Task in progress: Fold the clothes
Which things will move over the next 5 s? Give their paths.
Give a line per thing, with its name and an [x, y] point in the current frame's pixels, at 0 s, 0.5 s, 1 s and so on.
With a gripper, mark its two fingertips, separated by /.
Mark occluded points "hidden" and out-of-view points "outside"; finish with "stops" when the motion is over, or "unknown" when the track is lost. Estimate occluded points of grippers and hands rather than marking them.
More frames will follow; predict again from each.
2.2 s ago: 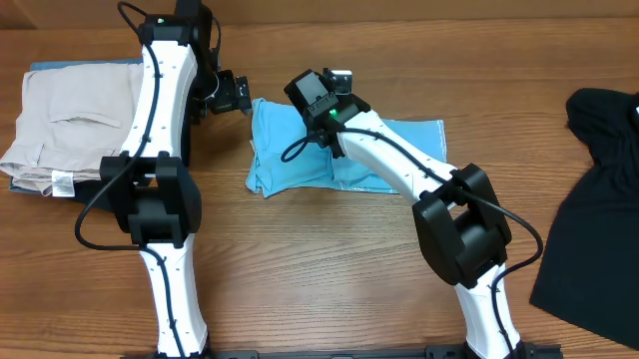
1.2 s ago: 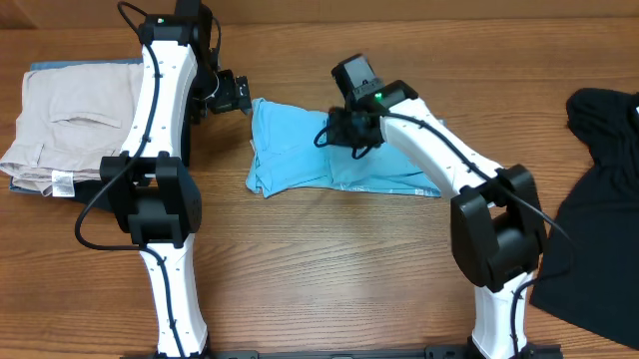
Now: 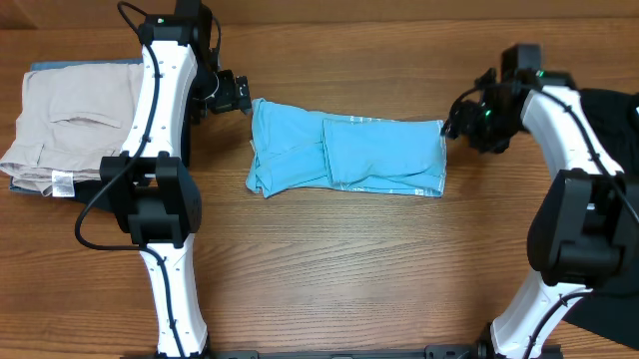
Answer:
light blue printed t-shirt: [342, 152] [342, 152] [386, 147] [429, 142] [420, 145] [411, 147] [411, 147] [411, 147] [407, 146] [403, 147] [402, 152]
robot's right gripper: [441, 135]/[468, 144] [431, 164]/[432, 164] [502, 148]/[502, 149] [512, 101]/[513, 102] [414, 133]/[415, 133] [379, 146]/[384, 145] [392, 121]/[416, 119] [417, 113]/[417, 113] [352, 127]/[352, 127] [402, 135]/[402, 135] [402, 187]/[402, 187]

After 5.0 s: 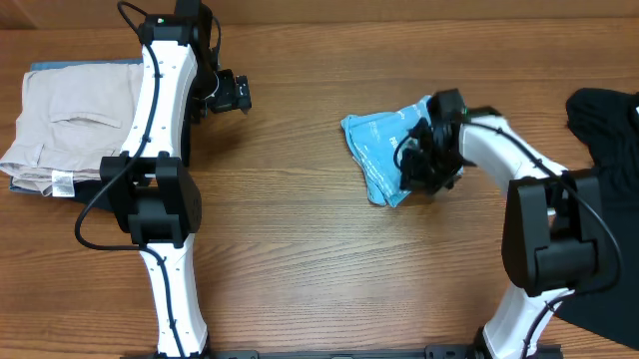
light blue printed t-shirt: [402, 152] [402, 152] [402, 152] [402, 152] [402, 152] [402, 152] [402, 152] [402, 152] [403, 152] [404, 153] [339, 127]
robot's left gripper: [202, 121]/[246, 111] [202, 122]/[246, 111] [202, 121]/[246, 111] [202, 122]/[246, 111] [202, 121]/[246, 111] [202, 121]/[246, 111] [202, 121]/[246, 111] [239, 91]/[278, 77] [360, 124]/[401, 137] [350, 121]/[383, 147] [361, 141]/[363, 142]
robot's right gripper: [402, 187]/[402, 187] [379, 193]/[379, 193] [362, 114]/[362, 114] [373, 113]/[373, 113] [430, 110]/[430, 110] [446, 113]/[446, 114] [443, 165]/[443, 166] [509, 108]/[557, 129] [515, 106]/[562, 128] stops

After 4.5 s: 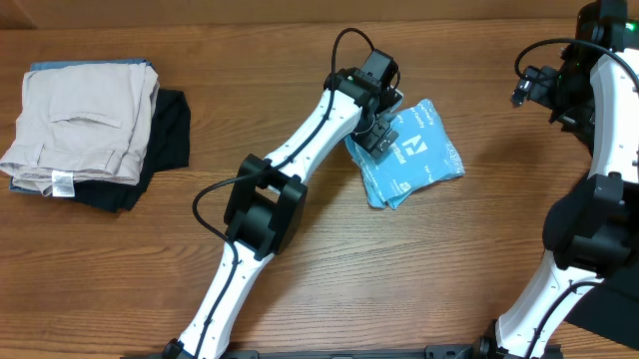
light blue printed t-shirt: [404, 153] [339, 127] [273, 102] [208, 77] [113, 86] [77, 113] [51, 129] stops
robot's left gripper: [350, 121]/[383, 147] [361, 141]/[363, 142] [281, 101]/[284, 102] [190, 66]/[194, 66] [79, 87]/[83, 86] [32, 131]/[35, 130] outside/[17, 87] [108, 101]/[108, 101] [216, 46]/[219, 44] [277, 57]/[323, 51] [276, 56]/[323, 51]

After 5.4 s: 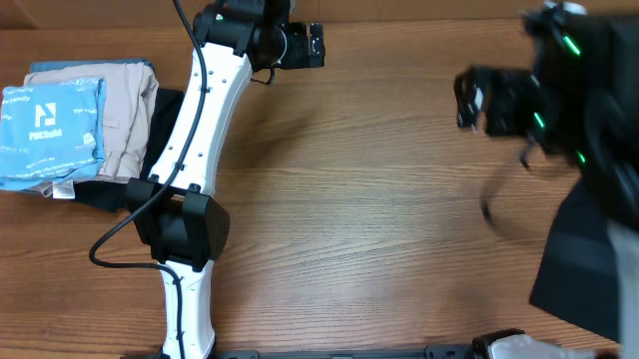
robot's left gripper: [275, 57]/[322, 51] [275, 57]/[322, 51] [275, 57]/[322, 51] [275, 57]/[322, 51] [275, 57]/[322, 51] [275, 57]/[322, 51] [275, 57]/[322, 52] [117, 103]/[203, 119] [148, 188]/[211, 189] [165, 194]/[218, 194] [169, 212]/[219, 206]
robot's right gripper: [456, 84]/[525, 86] [564, 317]/outside [454, 201]/[508, 187] [445, 202]/[495, 190] [454, 198]/[505, 190] [440, 209]/[494, 197] stops

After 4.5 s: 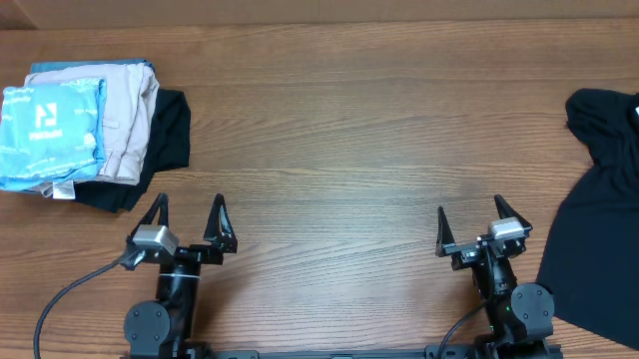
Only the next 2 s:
robot's left gripper: [165, 194]/[218, 194] [169, 212]/[219, 206] stops

